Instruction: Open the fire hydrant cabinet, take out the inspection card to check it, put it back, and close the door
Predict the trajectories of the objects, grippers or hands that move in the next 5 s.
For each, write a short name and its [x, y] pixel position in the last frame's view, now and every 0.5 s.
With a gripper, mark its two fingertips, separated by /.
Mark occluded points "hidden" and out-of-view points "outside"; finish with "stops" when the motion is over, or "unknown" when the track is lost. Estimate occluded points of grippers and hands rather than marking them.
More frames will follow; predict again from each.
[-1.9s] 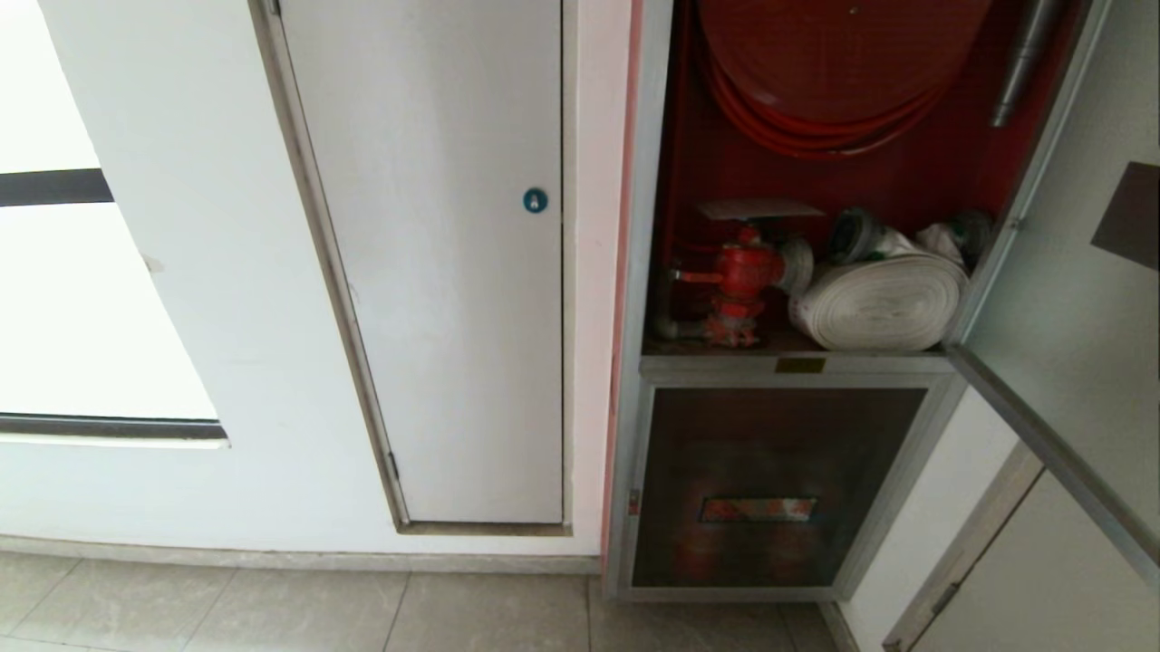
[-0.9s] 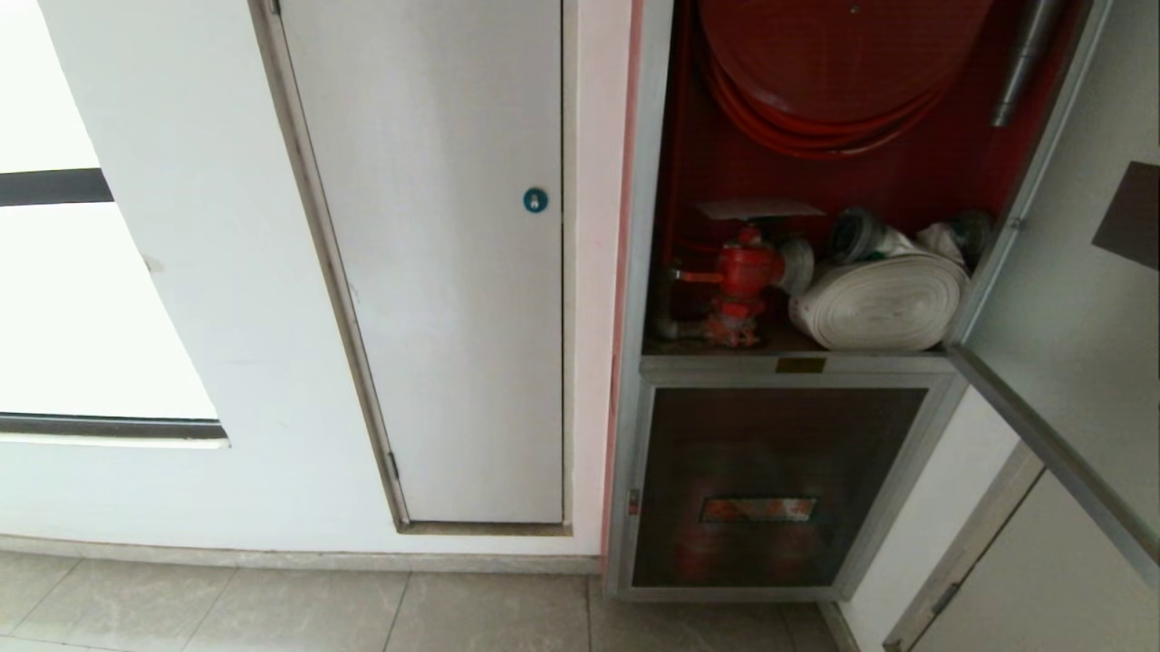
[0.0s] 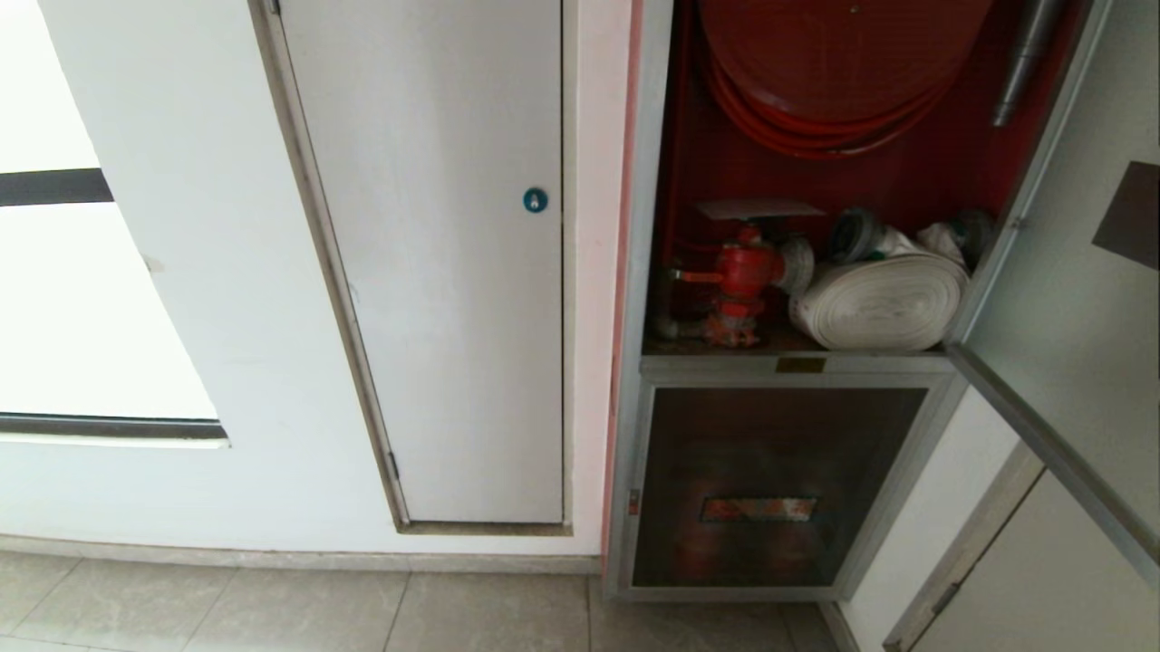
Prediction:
frosted glass hydrant cabinet door: [1073, 281] [1073, 281] [1073, 297] [1072, 318] [1065, 310] [1040, 276] [996, 245] [946, 218] [895, 192] [880, 191] [875, 188]
black gripper with white tips: outside outside outside outside outside outside outside outside [794, 174]/[796, 167] [757, 204]/[759, 197] [746, 230]/[748, 223]

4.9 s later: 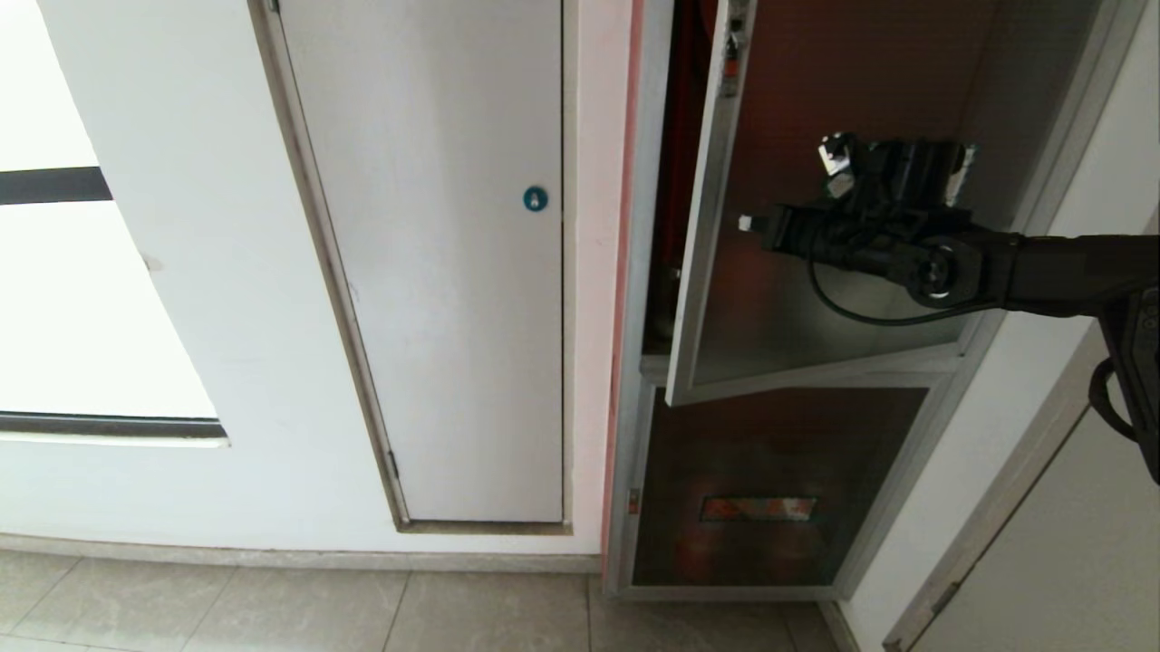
black gripper with white tips: [739, 226]/[741, 219] [764, 241]/[766, 234] [879, 220]/[882, 211] outside outside outside outside outside outside outside outside

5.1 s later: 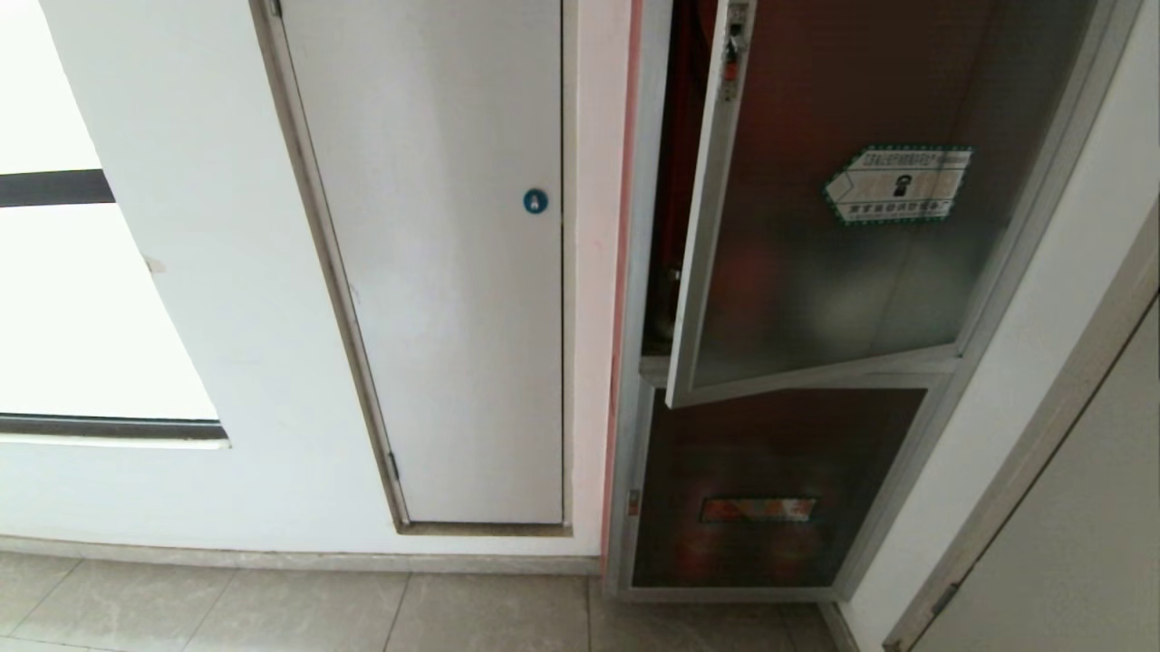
frosted glass hydrant cabinet door: [875, 188] [906, 204] [933, 228] [971, 279] [1009, 333] [1049, 411] stops

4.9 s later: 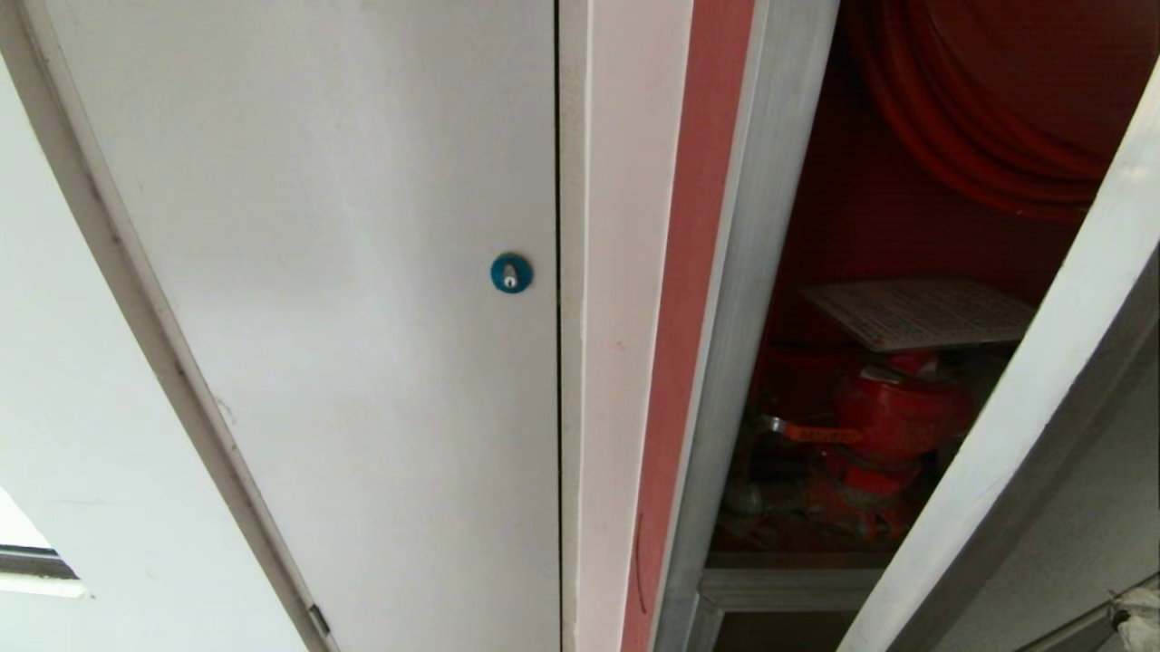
frosted glass hydrant cabinet door: [1051, 417] [1051, 417] [1010, 363] [972, 324] [956, 309] [947, 299] stops
black gripper with white tips: [1118, 625]/[1116, 605] [1020, 535]/[1018, 517] [924, 447]/[924, 431] [841, 356]/[842, 343] [802, 315]/[803, 304] [779, 298]/[781, 288] [773, 295]/[775, 286] outside outside outside outside

